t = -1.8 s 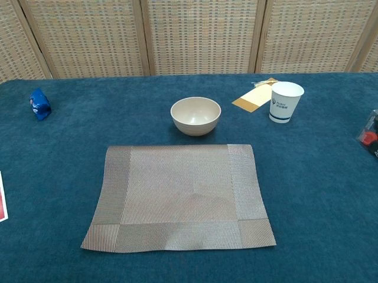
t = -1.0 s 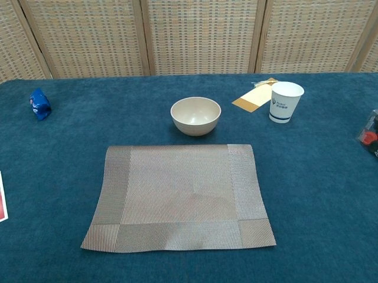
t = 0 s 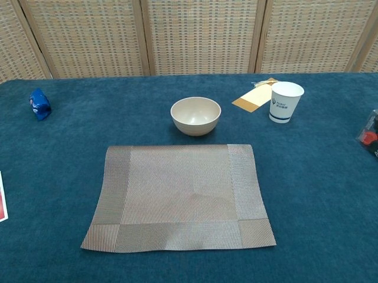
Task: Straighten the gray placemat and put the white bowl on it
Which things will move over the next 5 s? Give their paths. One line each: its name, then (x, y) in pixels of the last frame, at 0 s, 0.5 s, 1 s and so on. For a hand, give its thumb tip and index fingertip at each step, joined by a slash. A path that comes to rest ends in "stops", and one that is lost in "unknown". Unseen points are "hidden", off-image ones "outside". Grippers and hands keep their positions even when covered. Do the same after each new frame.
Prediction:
gray woven placemat: (180, 198) (180, 198) (180, 198) (181, 197) (183, 195) (183, 196) (182, 195) (181, 190) (182, 172) (181, 157) (180, 164)
left robot hand: outside (45, 222)/(79, 179) (70, 237)/(98, 202) (92, 246)/(112, 221) (97, 232)/(109, 224) (98, 219)/(106, 220) (99, 196)/(107, 200) (103, 150)/(110, 150) (115, 98)/(122, 94) (116, 66)/(122, 58) (104, 79)/(115, 37)

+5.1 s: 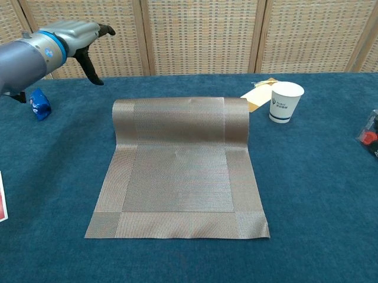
gray woven placemat: (180, 166) (180, 166) (180, 166) (180, 166) (180, 166) (180, 166) (180, 166) (180, 166) (175, 162) stops
left robot hand: (102, 84)/(114, 33) (54, 83)/(66, 19) outside outside outside outside outside outside outside outside outside
right robot hand: outside outside outside (377, 203)/(346, 130) (321, 231)/(284, 161) (278, 247)/(242, 179) (270, 246)/(237, 179) (258, 242)/(233, 181) (247, 218)/(230, 175) (249, 219)/(234, 184) (247, 215)/(242, 197)

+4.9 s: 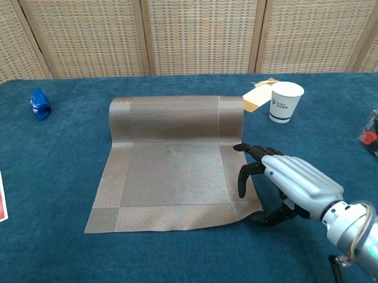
gray woven placemat: (174, 162) (174, 161) (173, 160) (177, 165) (208, 173) (257, 173) (283, 172) (289, 174) stops
left robot hand: outside outside outside outside outside outside outside outside outside (15, 126)/(40, 50) (72, 135)/(100, 70)
right robot hand: (248, 216)/(242, 196) (245, 209)/(242, 201) (243, 204)/(242, 199) (254, 200)/(252, 196) (305, 180)/(303, 176) (357, 152)/(354, 147) (376, 131)/(375, 125) outside outside outside outside

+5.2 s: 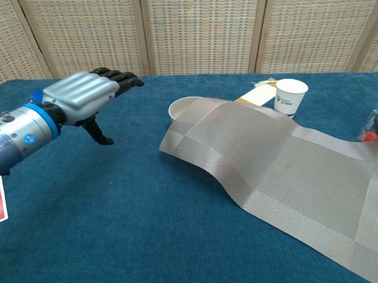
gray woven placemat: (289, 175) (289, 175) (289, 175) (289, 175) (289, 174) (287, 174) (266, 170) (236, 169) (218, 182) (211, 196) (208, 206)
left robot hand: (112, 142)/(142, 84) (150, 160)/(180, 105) (169, 154)/(196, 109) (173, 144)/(185, 125) (174, 134)/(180, 128) (174, 126)/(179, 124) (151, 111)/(157, 110) (116, 121)/(123, 118) (93, 158)/(102, 156) (82, 198)/(91, 197) (79, 226)/(87, 228)

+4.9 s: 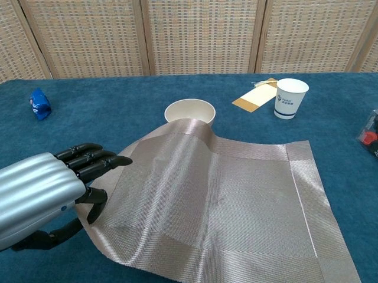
gray woven placemat: (210, 203) (204, 213) (201, 214) stops
white bowl: (190, 119) (190, 119) (190, 119) (190, 119) (190, 119) (189, 119) (189, 118) (193, 117) (202, 113) (203, 115) (202, 137)
left robot hand: (82, 221)/(90, 222) (68, 239)/(84, 233) (44, 252)/(108, 203) (46, 213)/(115, 143) (84, 147)/(124, 93) (131, 125)/(152, 94) (157, 133)/(172, 111) (178, 135)/(191, 119) (185, 125)/(196, 110) (181, 125)/(193, 106) (175, 149)/(188, 132)

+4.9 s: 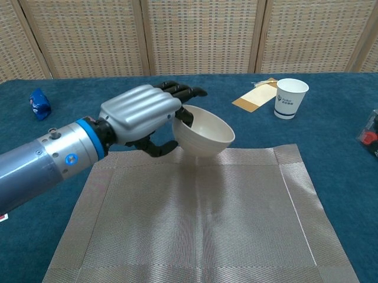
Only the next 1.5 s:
white bowl: (203, 131) (200, 161) (185, 184) (178, 191)
left robot hand: (176, 143)/(190, 126) (170, 174)/(184, 158) (155, 203)/(189, 164) (108, 193)/(153, 125)

